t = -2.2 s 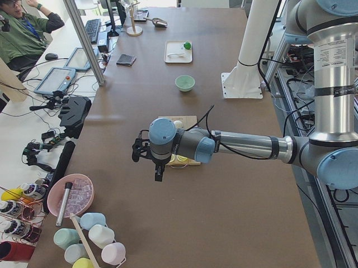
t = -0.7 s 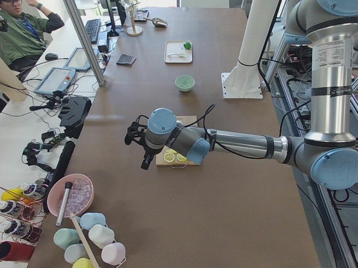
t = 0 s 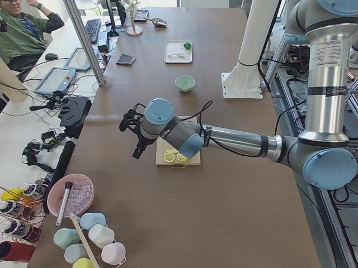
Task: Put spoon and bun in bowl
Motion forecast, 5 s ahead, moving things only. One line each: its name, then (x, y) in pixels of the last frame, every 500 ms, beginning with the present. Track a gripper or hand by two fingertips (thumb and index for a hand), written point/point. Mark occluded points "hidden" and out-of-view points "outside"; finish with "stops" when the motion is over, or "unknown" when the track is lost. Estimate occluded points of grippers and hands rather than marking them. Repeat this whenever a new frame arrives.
white bun: hidden hidden hidden hidden (178, 125) (178, 125) (178, 125) (178, 125) (178, 122) (177, 116) (177, 110)
hand on the left: (1, 23)/(2, 21) (1, 23)/(2, 21) outside outside outside outside outside outside (39, 39)/(41, 42) (40, 40)/(43, 42) (41, 40)/(44, 43)
robot's left gripper: (137, 154)/(147, 138) (129, 141)/(140, 126) (136, 134)/(145, 119) (149, 125)/(153, 110) (158, 124)/(163, 111) (164, 127)/(169, 114) (170, 128)/(175, 117) (174, 130)/(180, 120) (175, 130)/(180, 121) (176, 129)/(180, 122) (178, 119)/(179, 117)
robot's right gripper: outside (162, 2)/outside (160, 15)/(159, 10) (162, 28)/(162, 23) (165, 35)/(166, 30) stops

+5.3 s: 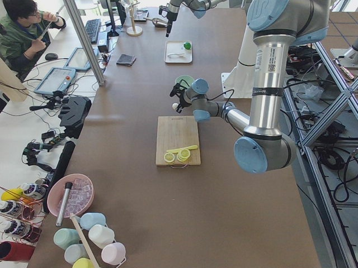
white bun: (177, 107) (172, 91) (176, 88) (181, 87) (186, 85) hidden hidden hidden hidden hidden hidden
hand on the right: (49, 17)/(45, 15) (47, 15)/(42, 14) (47, 15)/(42, 13) (47, 14)/(43, 12) (48, 14)/(43, 12) (53, 15)/(53, 12) (58, 16)/(61, 13) (58, 16)/(61, 13) (58, 16)/(61, 13) (57, 14)/(61, 11) (56, 11)/(60, 8)
robot's left gripper: (177, 110)/(178, 109) (172, 90)/(173, 88) (180, 80)/(182, 76) (183, 81)/(187, 71) (180, 80)/(184, 70) (164, 95)/(170, 84) (159, 102)/(166, 91) stops
robot's right gripper: (166, 36)/(167, 30) (166, 36)/(167, 30) (166, 36)/(167, 31) (166, 36)/(167, 31) (166, 39)/(167, 33) (168, 46)/(168, 40) (171, 52)/(171, 46) (171, 55)/(172, 51) (171, 54)/(171, 53) (170, 53)/(170, 52) (169, 57)/(170, 56)

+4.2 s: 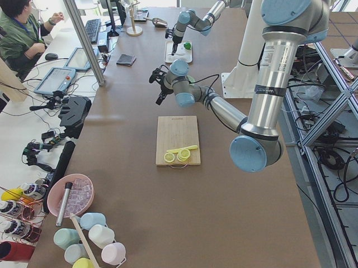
white spoon: (177, 55) (178, 57) (179, 60) (180, 61) hidden (184, 78) stops
hand on the left: (42, 44)/(45, 47) (42, 42)/(46, 45) (43, 39)/(46, 42) (42, 39)/(46, 42) (39, 45)/(43, 47) (44, 38)/(47, 41) (51, 34)/(54, 36) (51, 34)/(54, 36) (51, 34)/(53, 36) (49, 37)/(52, 39) (45, 45)/(48, 46)
hand on the right: (58, 16)/(62, 13) (57, 13)/(61, 10) (56, 10)/(60, 7) (53, 12)/(55, 10) (45, 28)/(42, 30) (47, 31)/(43, 33) (54, 34)/(50, 36) (54, 34)/(50, 36) (54, 34)/(50, 37) (53, 35)/(50, 38) (51, 35)/(48, 38)
robot's left gripper: (158, 103)/(165, 92) (158, 104)/(165, 93) (158, 104)/(165, 93) (158, 105)/(165, 94) (157, 107)/(164, 96) (157, 107)/(164, 96) (157, 107)/(164, 96) (154, 110)/(161, 98) (138, 127)/(148, 115) (134, 159)/(147, 143) (152, 199)/(160, 178)
robot's right gripper: (171, 54)/(171, 53) (169, 54)/(169, 52) (171, 59)/(171, 58) (174, 67)/(176, 66) (174, 70)/(175, 69) (177, 72)/(178, 71) (176, 70)/(181, 65) (174, 52)/(178, 45) (170, 32)/(169, 24) (171, 13)/(169, 7) (180, 1)/outside

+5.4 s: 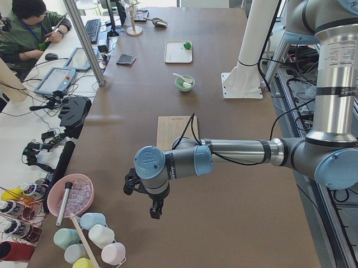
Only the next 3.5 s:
hand on the left: (42, 51)/(44, 52) (40, 50)/(44, 52) (39, 49)/(44, 52) (37, 48)/(44, 52) stops
robot's left gripper: (159, 212)/(165, 190) (156, 206)/(163, 184) (159, 208)/(166, 186) (161, 209)/(168, 187) stops

